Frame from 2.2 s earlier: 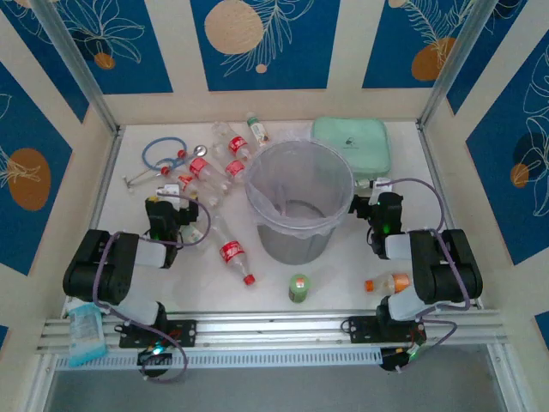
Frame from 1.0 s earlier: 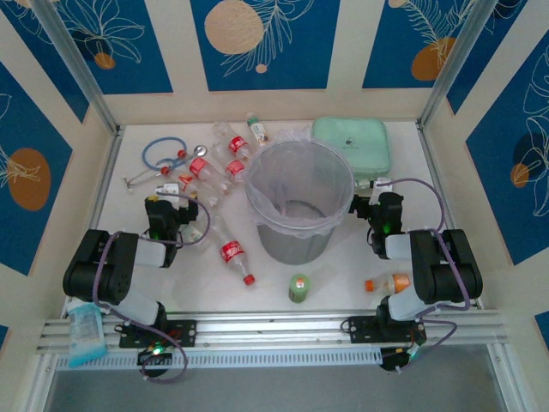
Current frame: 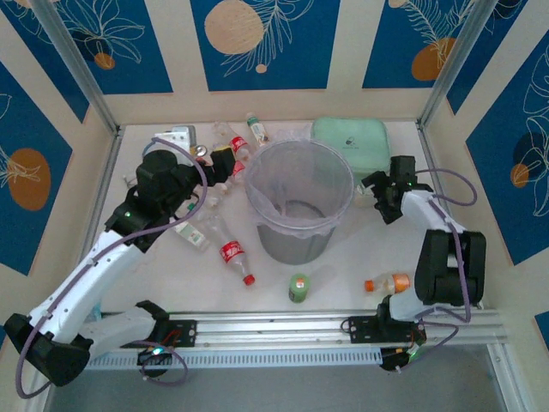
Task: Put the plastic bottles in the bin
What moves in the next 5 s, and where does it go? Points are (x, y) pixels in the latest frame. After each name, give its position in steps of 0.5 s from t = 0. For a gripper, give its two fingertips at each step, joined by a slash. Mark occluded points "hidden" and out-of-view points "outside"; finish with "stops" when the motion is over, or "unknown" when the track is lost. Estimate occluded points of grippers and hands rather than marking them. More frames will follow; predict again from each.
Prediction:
clear square bottle with green and white label: (364, 190) (370, 194) (391, 174) (401, 144) (314, 164) (293, 181) (290, 195) (287, 204) stops
robot's left gripper: (194, 148)/(227, 148) (233, 169)/(262, 173) (239, 174)/(269, 179) (245, 173)/(274, 178) (245, 172)/(274, 177) (238, 172)/(268, 175) (234, 171)/(264, 173) (203, 172)/(237, 172) (166, 225)/(197, 214) (172, 246)/(195, 230) (183, 245)/(204, 231)
robot's right gripper: (369, 187)/(385, 212) (363, 190)/(373, 212) (379, 183)/(388, 197) (396, 137)/(408, 146) (297, 161)/(311, 159) (290, 205)/(304, 200) (283, 221)/(296, 217) (274, 220)/(302, 215) (281, 196)/(310, 189) (306, 147)/(332, 148) (303, 159)/(328, 164)

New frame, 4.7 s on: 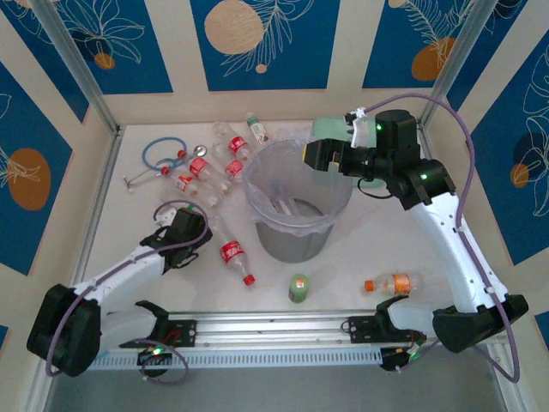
clear square bottle with green and white label: (189, 232) (188, 230) (185, 197) (230, 167) (255, 160) (273, 159) (287, 173) (300, 190) (298, 199) (294, 204) (295, 205)
robot's left gripper: (177, 245)/(200, 230) (184, 244)/(202, 231) (181, 225)/(197, 215) (223, 182)/(239, 184) (245, 192)/(261, 198) (231, 184)/(260, 194) (195, 209)/(226, 204) (200, 241)/(227, 232) (214, 253)/(239, 242) (215, 257)/(239, 246) (220, 257)/(238, 248)
robot's right gripper: (305, 152)/(330, 155) (306, 163)/(330, 168) (307, 153)/(330, 155) (269, 139)/(286, 135) (253, 133)/(270, 132) (266, 124)/(275, 124) (316, 105)/(327, 103) (292, 162)/(302, 157) (292, 185)/(302, 181) (288, 184)/(307, 175) (299, 166)/(322, 158)

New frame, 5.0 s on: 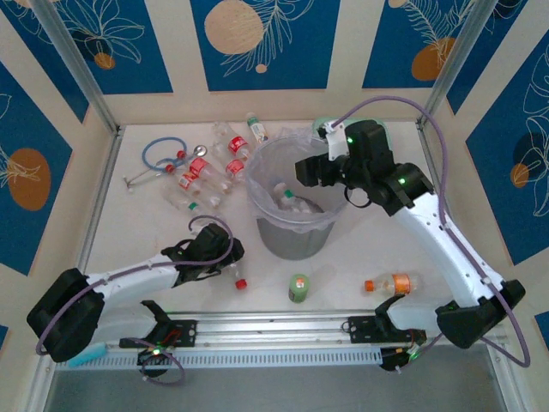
cola bottle with red label: (229, 251) (215, 223) (235, 199) (245, 186) (263, 162) (293, 147) (294, 174) (287, 193) stops
robot's left gripper: (220, 257)/(237, 248) (209, 228)/(223, 224) (226, 194)/(237, 195) (243, 191)/(253, 192) (227, 188)/(247, 189) (232, 196)/(251, 194) (236, 195)/(254, 191) (237, 194)/(254, 190) (238, 192)/(255, 188) (200, 192)/(223, 184) (175, 207)/(200, 192)
robot's right gripper: (300, 166)/(323, 158) (305, 168)/(325, 160) (255, 157)/(273, 150) (237, 157)/(253, 153) (253, 138)/(260, 136) (315, 108)/(324, 106) (286, 162)/(295, 160) (282, 183)/(290, 182) (280, 190)/(298, 188) (301, 170)/(320, 168) (322, 166)/(340, 164)

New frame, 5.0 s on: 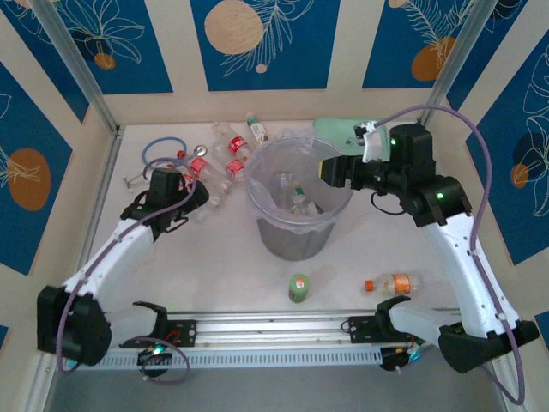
clear bottle with green neck band: (182, 199) (182, 199) (182, 199) (193, 189) (204, 179) (213, 172) (217, 170) (221, 169) (260, 155) (298, 147) (295, 173)
robot's left gripper: (175, 207)/(199, 192) (182, 217)/(201, 204) (186, 220)/(198, 211) (183, 216)/(191, 209) (192, 203)/(201, 198) (227, 205)/(236, 207) (225, 201)/(235, 202) (224, 196)/(234, 198) (203, 191)/(231, 194) (192, 199)/(224, 196) (184, 201)/(216, 195)
robot's right gripper: (321, 166)/(339, 164) (349, 169)/(370, 168) (344, 170)/(368, 171) (350, 167)/(376, 172) (300, 143)/(317, 142) (220, 158)/(241, 147) (221, 157)/(242, 149) (224, 158)/(234, 154) (256, 128)/(267, 124) (304, 139)/(317, 136) (290, 185)/(302, 184)

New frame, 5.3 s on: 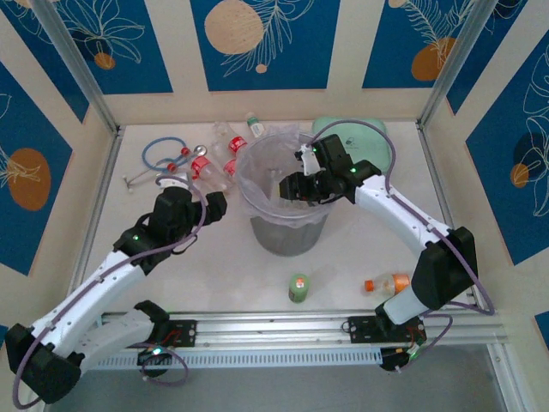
cola bottle with red and orange label: (197, 186) (197, 186) (197, 186) (197, 186) (195, 184) (191, 174) (203, 165) (227, 174) (237, 169) (246, 161) (260, 173)
robot's left gripper: (187, 203)/(218, 196) (184, 212)/(209, 198) (181, 212)/(205, 195) (192, 207)/(214, 190) (200, 208)/(213, 197) (187, 200)/(199, 192) (198, 197)/(210, 200) (221, 206)/(231, 212) (224, 208)/(234, 215) (204, 202)/(230, 210) (196, 214)/(223, 212)
robot's right gripper: (281, 193)/(293, 194) (280, 193)/(298, 194) (289, 178)/(311, 178) (307, 170)/(329, 169) (311, 174)/(334, 172) (310, 170)/(333, 168) (239, 148)/(262, 139) (224, 144)/(242, 138) (233, 141)/(238, 140) (288, 96)/(294, 94) (300, 117)/(306, 113)

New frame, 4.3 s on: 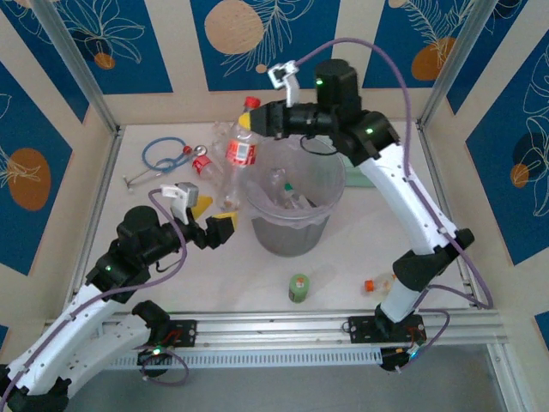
cola bottle with red and orange label: (240, 156) (254, 168) (269, 180) (280, 187) (286, 186) (293, 186) stops
cola bottle with red label: (208, 171) (208, 171) (208, 171) (208, 171) (208, 171) (208, 171) (207, 171) (204, 171) (201, 172) (209, 172) (220, 172)
robot's left gripper: (213, 200)/(236, 213) (196, 210)/(223, 210) (196, 216)/(223, 214) (201, 217)/(228, 214) (204, 218)/(229, 215) (204, 216)/(229, 213) (191, 205)/(215, 191) (207, 186)/(223, 174) (202, 191)/(212, 184) (190, 174)/(201, 172) (212, 193)/(220, 197)
robot's right gripper: (244, 118)/(249, 117) (313, 104)/(319, 99) (286, 148)/(291, 145) (274, 170)/(280, 166) (283, 152)/(302, 138) (291, 136)/(298, 133) (302, 150)/(313, 147) (329, 159)/(345, 156) (333, 162)/(349, 160) (293, 146)/(307, 143) (232, 129)/(250, 121)

